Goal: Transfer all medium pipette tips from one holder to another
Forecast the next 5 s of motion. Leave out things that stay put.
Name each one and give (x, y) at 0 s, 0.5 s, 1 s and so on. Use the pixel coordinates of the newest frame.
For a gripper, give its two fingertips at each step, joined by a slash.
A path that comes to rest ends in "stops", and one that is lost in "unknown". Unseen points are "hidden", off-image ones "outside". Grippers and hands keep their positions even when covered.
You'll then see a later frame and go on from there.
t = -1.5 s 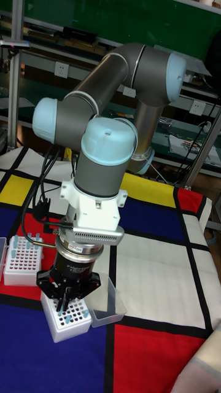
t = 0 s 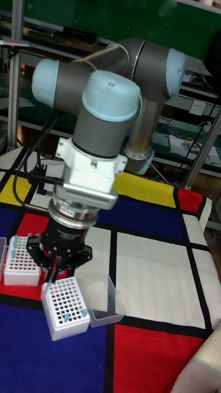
blue pipette tip: (48, 286) (34, 275) (20, 263) (14, 258) (14, 257) (13, 255) (13, 258) (12, 263) (12, 267) stops
black two-finger gripper: (47, 281)/(53, 282) (32, 270)/(38, 271) (18, 258)/(24, 259) (11, 253)/(18, 254) (11, 252)/(17, 253) (10, 251)/(16, 252) (9, 252)/(16, 253) (8, 254)/(16, 255) (7, 256)/(16, 257) (18, 266)/(26, 267) (35, 279)/(44, 280)

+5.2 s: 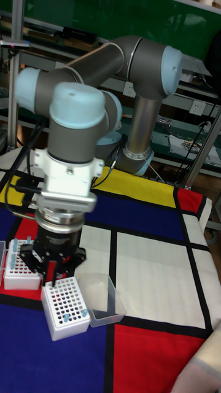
blue pipette tip: (66, 319) (66, 319) (66, 319) (66, 319) (66, 319) (66, 319) (66, 319) (66, 319) (65, 320) (63, 315) (60, 306)
blue pipette tip: (85, 314) (85, 314) (85, 314) (85, 314) (85, 314) (85, 314) (84, 314) (84, 314) (83, 315) (81, 313) (79, 311)
black two-finger gripper: (44, 286)/(53, 286) (50, 302)/(62, 302) (57, 318)/(70, 317) (61, 326)/(74, 326) (62, 324)/(73, 323) (63, 322)/(72, 321) (63, 320)/(70, 320) (63, 319)/(70, 319) (63, 319)/(69, 319) (62, 311)/(68, 312) (60, 300)/(66, 302)

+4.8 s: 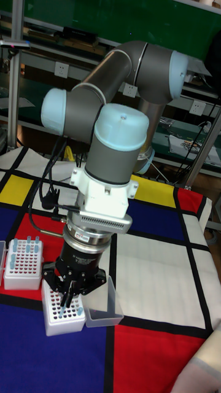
blue pipette tip: (62, 311) (57, 298) (51, 284) (44, 272) (34, 264) (28, 258) (28, 259) (28, 260) (28, 258) (28, 256) (28, 255)
black two-finger gripper: (62, 306)/(68, 307) (56, 292)/(62, 293) (51, 278)/(57, 279) (43, 266)/(49, 267) (33, 258)/(38, 259) (26, 253)/(32, 255) (26, 253)/(32, 255) (26, 254)/(31, 255) (26, 252)/(32, 253) (27, 250)/(32, 251) (27, 248)/(32, 249)

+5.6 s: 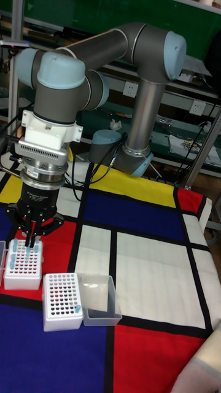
blue pipette tip: (12, 267) (12, 267) (12, 267) (12, 267) (11, 263) (10, 261) stops
blue pipette tip: (28, 252) (28, 252) (28, 252) (27, 253) (25, 249) (24, 250) (23, 251) stops
white pipette tip holder with clear lid: (23, 265) (23, 265) (23, 265) (23, 265) (22, 261) (21, 260) stops
black two-finger gripper: (27, 246)/(32, 247) (26, 245)/(32, 247) (26, 245)/(31, 246) (25, 246)/(30, 247) (24, 242)/(29, 243) (23, 242)/(29, 243) (23, 244)/(30, 245) (23, 244)/(31, 246) (40, 260)/(51, 262) (45, 266)/(55, 267) (48, 269)/(55, 270)

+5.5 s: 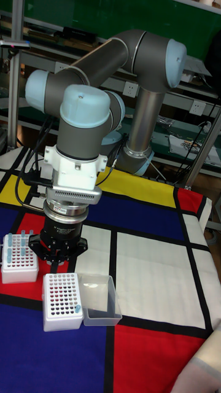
black two-finger gripper: (52, 272)/(55, 273) (55, 281)/(65, 281) (58, 290)/(74, 289) (66, 303)/(82, 303) (74, 316)/(89, 316) (73, 318)/(88, 317) (73, 315)/(87, 315) (73, 313)/(86, 312) (74, 311)/(84, 311) (75, 309)/(82, 309) (75, 307)/(83, 307)

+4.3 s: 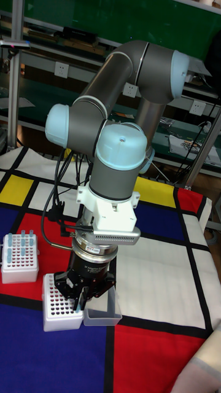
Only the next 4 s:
blue pipette tip: (78, 309) (78, 309) (78, 308) (78, 307) (72, 296) (57, 282) (44, 268) (34, 257) (32, 252)
white pipette tip holder with clear lid: (63, 302) (62, 303) (61, 305) stops
black two-finger gripper: (75, 310)/(82, 310) (75, 308)/(83, 308) (76, 305)/(83, 306) (76, 303)/(83, 304) (70, 292)/(77, 293) (56, 277)/(63, 278) (42, 263)/(49, 265) (32, 252)/(38, 254) (30, 248)/(36, 249)

